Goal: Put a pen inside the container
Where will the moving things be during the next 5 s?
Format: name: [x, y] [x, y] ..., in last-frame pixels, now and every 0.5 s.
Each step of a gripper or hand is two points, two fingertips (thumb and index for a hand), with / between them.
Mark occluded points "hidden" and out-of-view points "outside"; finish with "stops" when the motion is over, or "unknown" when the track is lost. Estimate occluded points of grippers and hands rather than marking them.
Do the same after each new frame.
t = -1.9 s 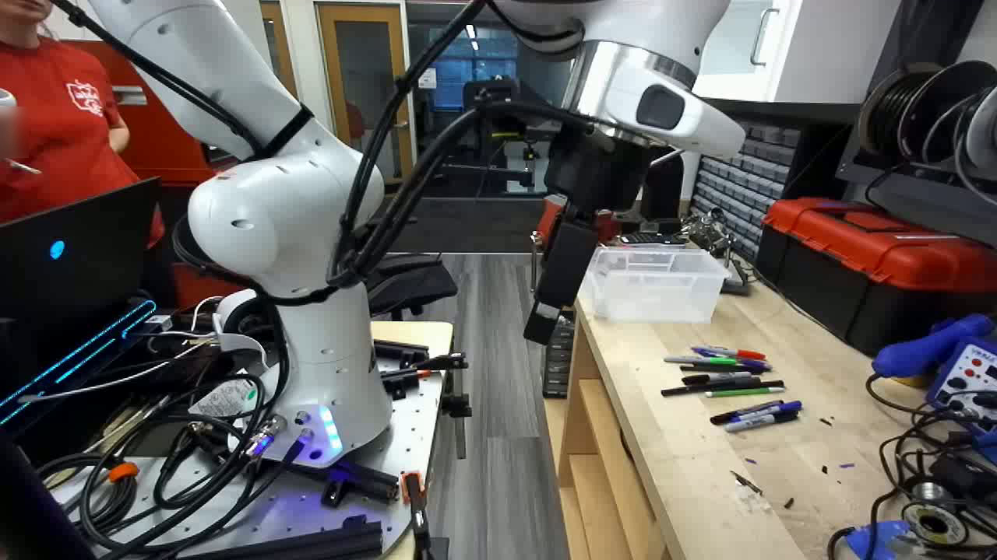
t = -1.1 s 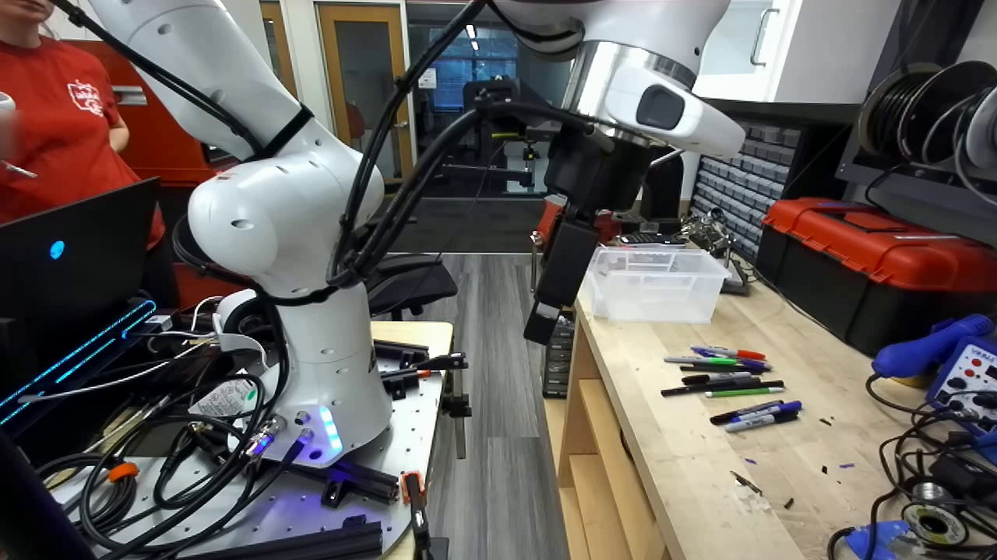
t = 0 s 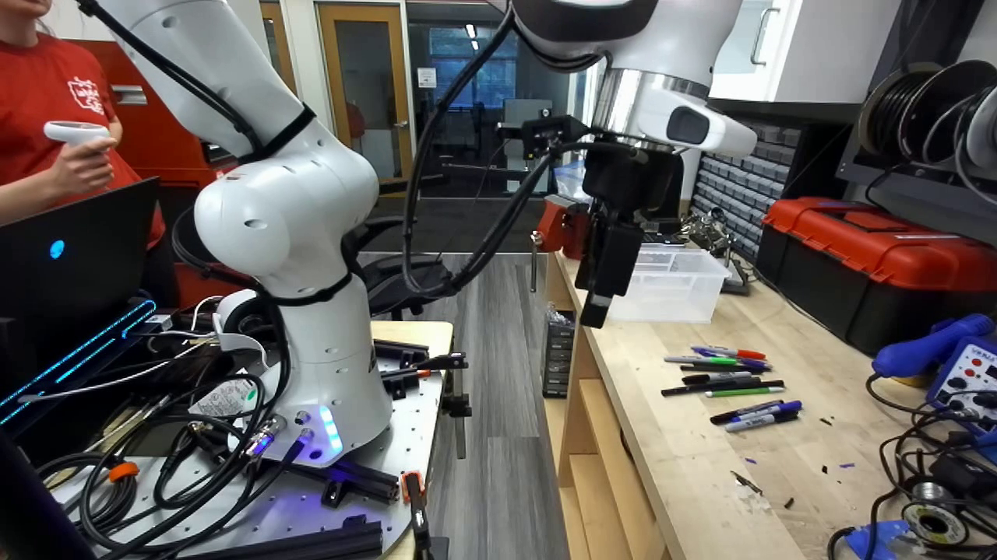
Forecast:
operator's hand: [90, 140]/[117, 142] [147, 152]/[169, 153] [109, 133]/[133, 135] [63, 112]/[91, 115] [66, 112]/[94, 115] [102, 136]/[128, 138] [123, 160]/[148, 161] [122, 175]/[146, 177] [105, 184]/[129, 188] [94, 188]/[120, 193] [91, 192]/[119, 197]
gripper: [591, 325]/[584, 291] [630, 328]/[617, 297] [653, 318]/[635, 291] [655, 317]/[636, 290] [663, 322]/[643, 295] [676, 326]/[654, 300] [692, 346]/[668, 319] [702, 365]/[676, 337] [709, 383]/[682, 354] [709, 397]/[681, 367] [703, 402]/[675, 371]

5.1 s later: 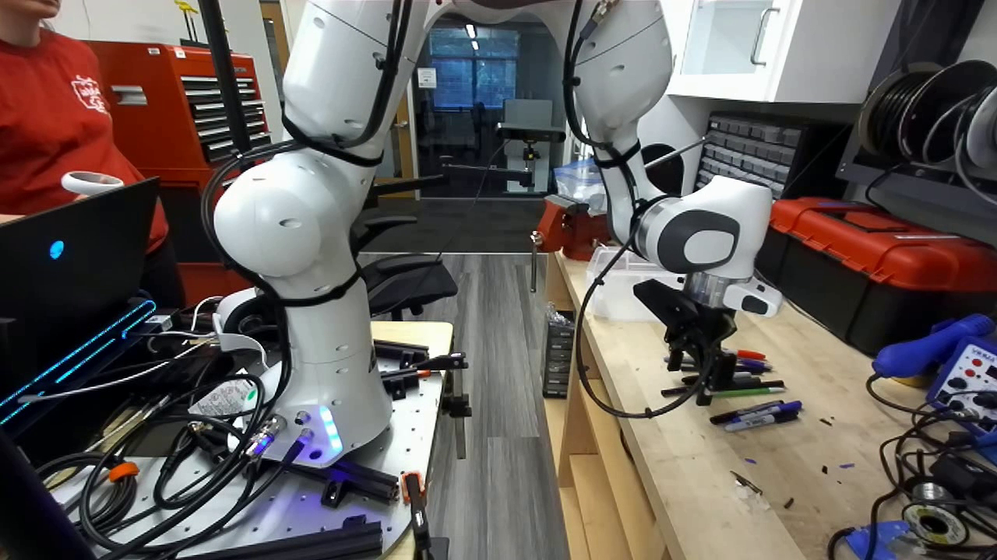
long black pen: [723, 387] [723, 387] [723, 387] [716, 386] [736, 366] [753, 311] [712, 260] [664, 238] [640, 230] [639, 244] [639, 261]
short black pen: [731, 381] [731, 381] [731, 381] [757, 397] stops
operator's hand: [90, 193]/[118, 198] [87, 196]/[115, 201] [83, 194]/[112, 199] [65, 167]/[102, 169] [45, 111]/[76, 113] [89, 84]/[119, 87] [122, 78]/[151, 78] [159, 90]/[189, 91] [192, 109]/[218, 110] [206, 129]/[226, 134] [217, 145]/[233, 152]
gripper: [702, 403]/[674, 372] [695, 406]/[667, 375] [683, 403]/[668, 385] [679, 395]/[676, 392] [702, 378]/[698, 374] [715, 324]/[711, 320] [676, 270]/[673, 267] [646, 244]/[644, 241] [616, 233]/[615, 230] [604, 245]/[602, 242] [613, 262]/[611, 259]

